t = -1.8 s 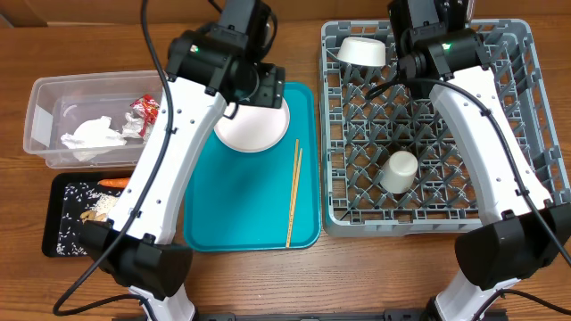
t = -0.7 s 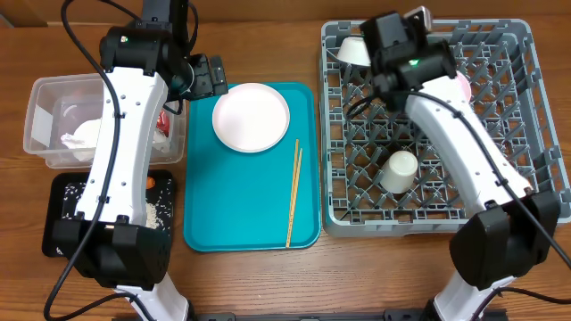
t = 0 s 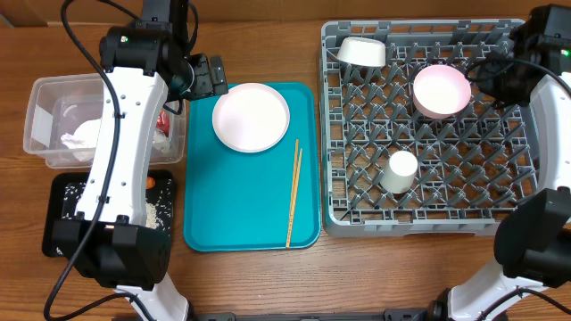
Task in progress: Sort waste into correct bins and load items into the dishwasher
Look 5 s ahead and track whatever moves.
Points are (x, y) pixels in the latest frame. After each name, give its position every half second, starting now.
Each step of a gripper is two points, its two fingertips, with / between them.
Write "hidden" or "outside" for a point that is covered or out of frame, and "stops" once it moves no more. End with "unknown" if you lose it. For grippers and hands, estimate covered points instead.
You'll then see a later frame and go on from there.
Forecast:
pink bowl: (442, 91) (442, 88) (442, 87) (433, 62) (416, 61) (411, 78) (431, 83) (444, 87) (431, 90) (418, 92) (408, 97)
robot's right gripper: (480, 83)/(485, 85) (464, 92)/(470, 94) (467, 97)/(467, 97) (481, 64)/(481, 64) (424, 60)/(424, 60) (414, 70)/(414, 69) (427, 62)/(427, 62) (438, 73)/(438, 73) (424, 71)/(424, 71) (408, 75)/(408, 75) (395, 82)/(397, 77)

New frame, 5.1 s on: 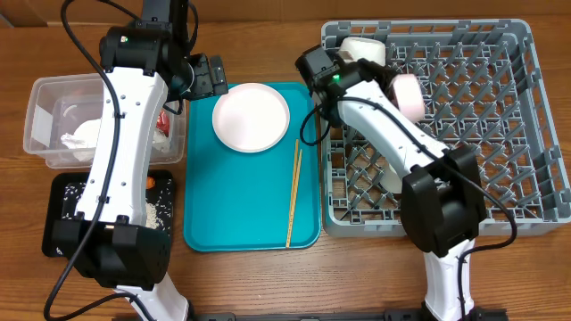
pink bowl: (406, 98) (387, 119) stops
pink plate: (251, 118) (251, 118) (251, 118) (251, 118) (251, 118) (251, 118) (251, 118) (250, 118) (247, 121) (244, 114) (275, 101)
robot's right gripper: (389, 87)/(393, 75) (359, 99)/(370, 76) (339, 101)/(370, 84) (268, 114)/(291, 106) (251, 111)/(276, 107) (262, 123)/(286, 120) (267, 117)/(292, 115) (276, 117)/(293, 117) (284, 120)/(287, 120) (285, 114)/(285, 114) (333, 82)/(333, 82)

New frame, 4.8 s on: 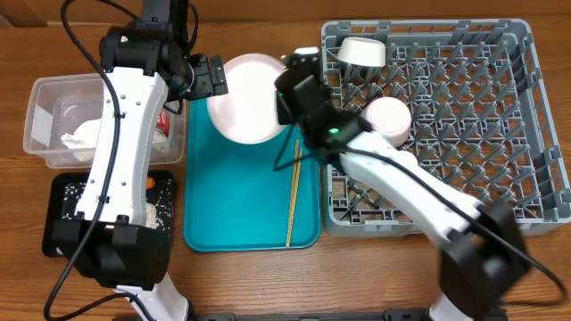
pink plate: (251, 98) (324, 106) (398, 113) (451, 118) stops
robot's right gripper: (299, 87)/(299, 87) (416, 68)/(416, 68) (483, 74)/(483, 73) (472, 84)/(473, 84) (448, 91)/(467, 76) (388, 88)/(412, 71) (287, 143)/(307, 136) (283, 177)/(301, 176) (283, 187)/(300, 187) (282, 194)/(302, 197) (280, 197)/(304, 202)

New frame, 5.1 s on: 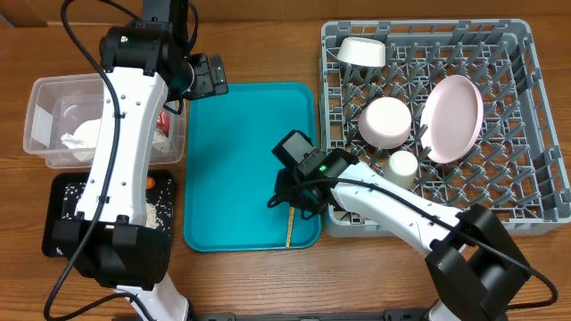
wooden chopstick: (294, 198) (294, 198) (294, 198) (294, 198) (292, 197) (289, 196) (282, 185) (282, 166) (325, 136) (346, 126) (339, 136)
robot's right gripper: (278, 196)/(302, 201) (280, 187)/(304, 192) (284, 187)/(302, 191) (286, 189)/(300, 192) (290, 188)/(296, 190) (293, 189)/(294, 189) (287, 177)/(288, 178) (274, 160)/(275, 160) (330, 129)/(331, 129) (349, 117)/(349, 117) (343, 118)/(350, 118)

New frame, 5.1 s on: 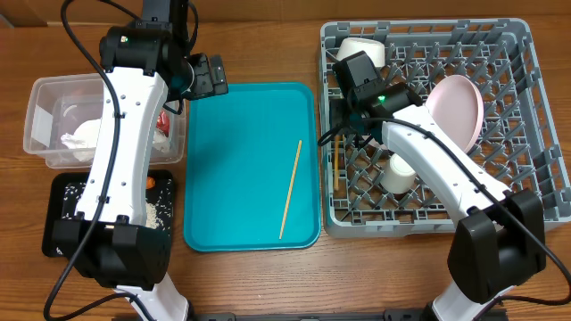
wooden chopstick: (291, 189) (291, 189) (291, 189) (291, 189) (291, 189) (290, 189) (287, 189) (283, 189) (281, 183) (287, 153) (343, 132)
robot's right gripper: (340, 119)/(353, 118) (320, 113)/(332, 113) (267, 153)/(277, 151) (282, 163)/(291, 164) (285, 169)/(298, 171) (284, 176)/(296, 178) (283, 177)/(294, 178) (286, 178)/(289, 179) (288, 176)/(288, 176) (289, 137)/(289, 137) (345, 117)/(345, 117)

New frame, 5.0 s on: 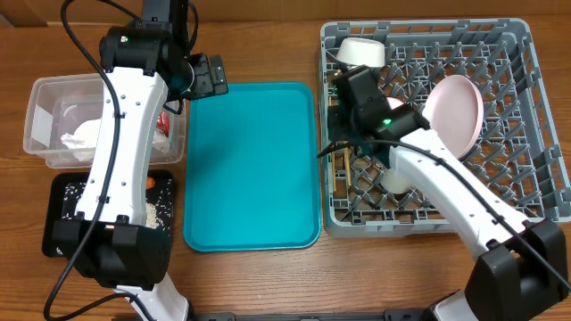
wooden chopstick: (343, 132) (344, 137) (345, 148) stops
robot's right gripper: (345, 117)/(345, 117) (344, 123)/(344, 123) (330, 125)/(354, 122) (322, 114)/(367, 108) (323, 130)/(367, 124) (316, 88)/(362, 81) (416, 95)/(478, 86) (458, 164)/(516, 161) (456, 174)/(502, 179) (434, 169)/(471, 173) (419, 175)/(459, 180)

